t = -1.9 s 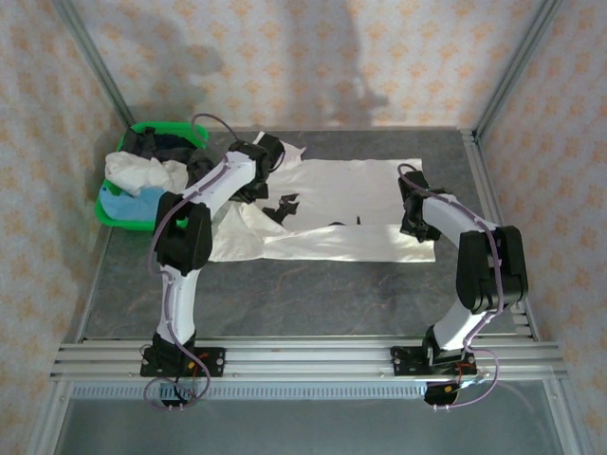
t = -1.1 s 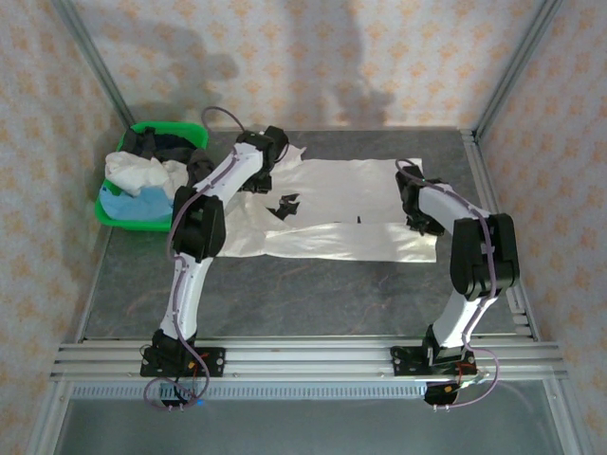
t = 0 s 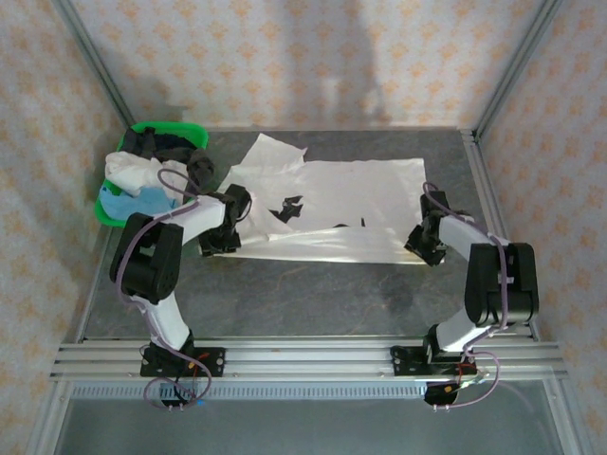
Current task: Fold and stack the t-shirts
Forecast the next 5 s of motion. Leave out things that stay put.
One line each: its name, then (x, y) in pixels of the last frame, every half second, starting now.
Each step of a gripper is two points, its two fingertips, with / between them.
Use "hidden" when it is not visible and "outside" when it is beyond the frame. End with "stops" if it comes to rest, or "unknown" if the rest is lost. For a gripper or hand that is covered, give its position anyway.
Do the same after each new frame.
robot's left gripper: (210, 253)/(222, 251) (252, 232)/(266, 232) (268, 238)/(270, 238) (280, 214)/(280, 214) (265, 235)/(276, 234) (279, 215)/(279, 215) (268, 205)/(291, 206) (217, 246)/(242, 245) (208, 258)/(231, 254) (212, 237)/(237, 232) (261, 162)/(283, 158)
robot's right gripper: (414, 251)/(425, 258) (410, 240)/(422, 248) (412, 238)/(424, 245) (412, 238)/(424, 245) (411, 240)/(423, 247) (410, 240)/(423, 246) (401, 239)/(414, 245) (411, 250)/(422, 255) (414, 249)/(426, 255) (417, 232)/(429, 241) (412, 165)/(429, 173)

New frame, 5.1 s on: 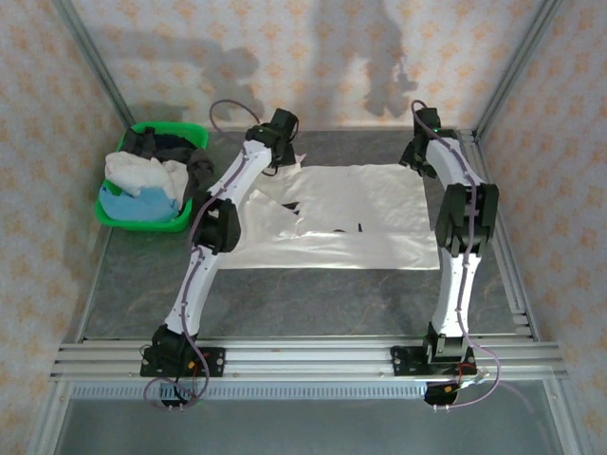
white t-shirt with black print: (317, 214) (316, 212) (314, 209) (314, 209) (314, 209) (314, 221) (315, 234) stops
robot's left gripper: (261, 163)/(283, 158) (247, 160)/(267, 150) (249, 156)/(264, 145) (242, 156)/(271, 143) (230, 236)/(261, 231) (225, 262)/(255, 254) (234, 213)/(266, 206) (238, 163)/(262, 154) (243, 167)/(257, 161) (251, 163)/(251, 163) (241, 148)/(241, 148)
robot's right gripper: (410, 164)/(427, 171) (398, 159)/(416, 166) (403, 168)/(417, 173) (413, 177)/(433, 185) (392, 238)/(414, 248) (407, 254)/(425, 268) (412, 215)/(432, 228) (414, 187)/(433, 196) (406, 182)/(424, 190) (411, 183)/(417, 185) (418, 182)/(421, 183)

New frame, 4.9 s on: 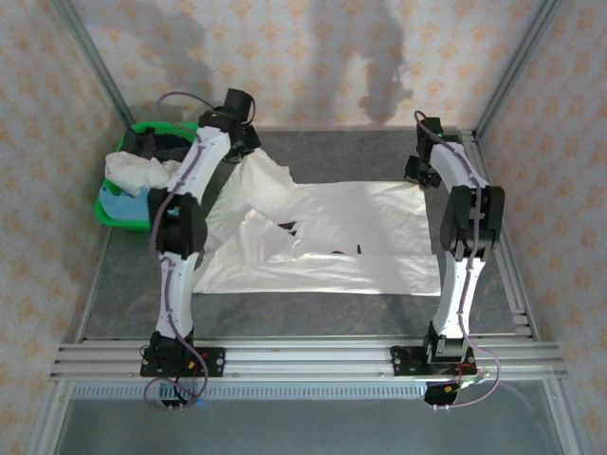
white t-shirt with black print: (314, 234) (317, 253) (317, 256) (317, 256) (317, 256) (314, 246) (315, 245) (317, 255) (317, 257) (317, 258) (320, 252)
robot's left gripper: (245, 150)/(245, 150) (221, 221)/(221, 221) (216, 260)/(216, 260) (216, 262)/(216, 262) (220, 256)/(220, 256) (230, 176)/(230, 176) (234, 157)/(234, 157) (215, 247)/(215, 247) (214, 252)/(214, 252) (202, 265)/(218, 259) (247, 238)/(268, 236)
robot's right gripper: (416, 183)/(419, 184) (421, 220)/(427, 223) (425, 232)/(438, 240) (416, 236)/(429, 245) (421, 241)/(423, 242) (432, 203)/(432, 203) (434, 191)/(434, 191) (433, 242)/(433, 242) (436, 242)/(436, 242) (435, 247)/(443, 252) (401, 244)/(412, 250)

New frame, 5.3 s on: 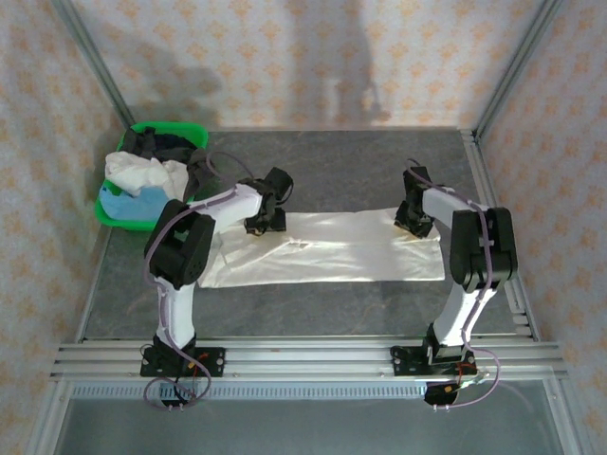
robot's left gripper: (257, 229)/(276, 228) (265, 224)/(285, 225) (270, 243)/(282, 244) (271, 234)/(290, 234) (278, 232)/(283, 233) (281, 243)/(282, 244) (271, 263)/(289, 262) (264, 236)/(279, 235) (261, 271)/(272, 271) (251, 268)/(269, 267) (237, 233)/(254, 229)
robot's right gripper: (405, 227)/(415, 233) (404, 233)/(414, 239) (406, 242)/(417, 248) (406, 242)/(417, 247) (407, 237)/(418, 243) (407, 238)/(418, 244) (402, 238)/(413, 244) (379, 230)/(390, 234) (384, 232)/(395, 235) (386, 228)/(398, 232) (397, 221)/(407, 225)

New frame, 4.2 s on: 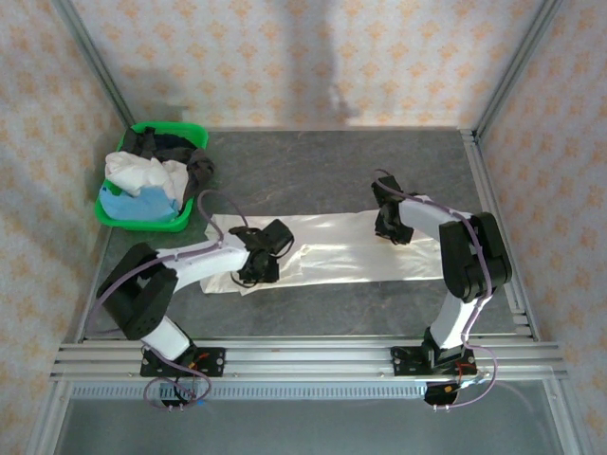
white t-shirt with black print: (327, 249) (327, 248) (327, 246) (329, 243) (337, 239) (334, 241) (328, 245) (316, 246) (316, 246) (311, 246) (311, 241)
robot's left gripper: (256, 276)/(268, 276) (250, 239)/(267, 236) (237, 231)/(253, 227) (250, 217)/(266, 213) (280, 170)/(306, 160) (273, 180)/(302, 169) (288, 183)/(313, 173) (303, 171)/(328, 159) (285, 168)/(316, 159) (300, 178)/(326, 171) (318, 172)/(341, 163)
robot's right gripper: (388, 233)/(399, 237) (384, 218)/(395, 222) (405, 223)/(415, 228) (404, 224)/(414, 229) (395, 254)/(409, 260) (378, 257)/(392, 260) (361, 267)/(375, 270) (319, 273)/(336, 273) (366, 282)/(382, 283) (363, 293)/(378, 296) (349, 288)/(366, 292)

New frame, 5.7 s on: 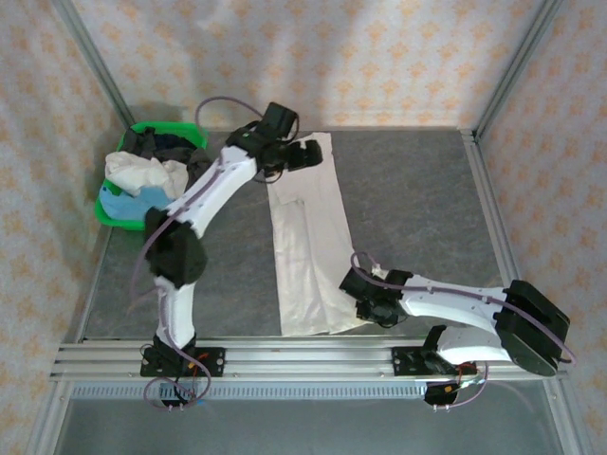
white t-shirt with black print: (309, 238) (309, 238) (308, 238) (308, 238) (307, 232) (304, 209) (304, 203) (304, 200) stops
robot's left gripper: (283, 167)/(315, 159) (249, 277)/(277, 275) (262, 322)/(285, 321) (272, 327)/(279, 327) (280, 313)/(280, 313) (273, 248)/(273, 248) (275, 223)/(275, 223) (273, 224)/(273, 224) (274, 212)/(274, 212) (267, 208)/(279, 203) (256, 212)/(278, 209)
robot's right gripper: (366, 311)/(377, 313) (358, 314)/(373, 317) (357, 322)/(370, 324) (357, 322)/(366, 323) (359, 310)/(359, 310) (343, 235)/(343, 235) (340, 208)/(340, 208) (341, 211)/(341, 211) (337, 196)/(337, 196) (337, 189)/(347, 190) (320, 213)/(331, 213)

